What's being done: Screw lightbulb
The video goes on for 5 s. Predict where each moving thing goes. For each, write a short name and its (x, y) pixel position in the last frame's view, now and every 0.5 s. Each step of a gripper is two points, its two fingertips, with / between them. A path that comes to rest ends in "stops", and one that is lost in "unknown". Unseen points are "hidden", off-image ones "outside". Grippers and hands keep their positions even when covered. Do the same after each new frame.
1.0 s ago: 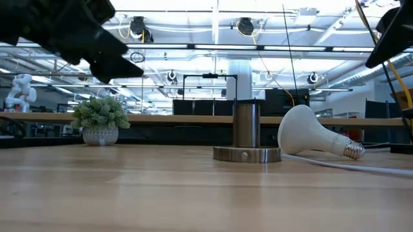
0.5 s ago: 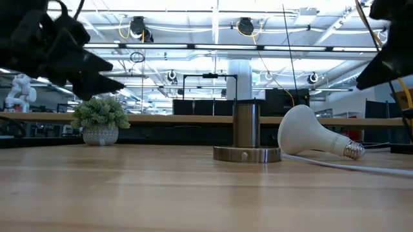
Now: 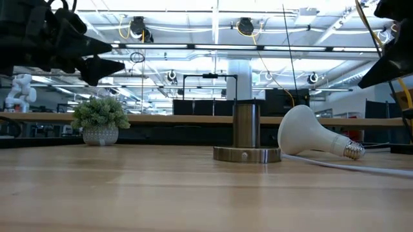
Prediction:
robot's left gripper: (126, 65)/(113, 48) (112, 61)/(100, 44) (115, 64)/(109, 55) (113, 68)/(114, 58) stops
robot's right gripper: (362, 79)/(359, 85) (368, 58)/(362, 69) (369, 58)/(361, 67) (370, 60)/(359, 66) (361, 68)/(355, 71) (347, 53)/(327, 64) (319, 40)/(304, 50) (318, 35)/(307, 47) (351, 35)/(329, 52) (341, 49)/(323, 62) (340, 48)/(323, 63)

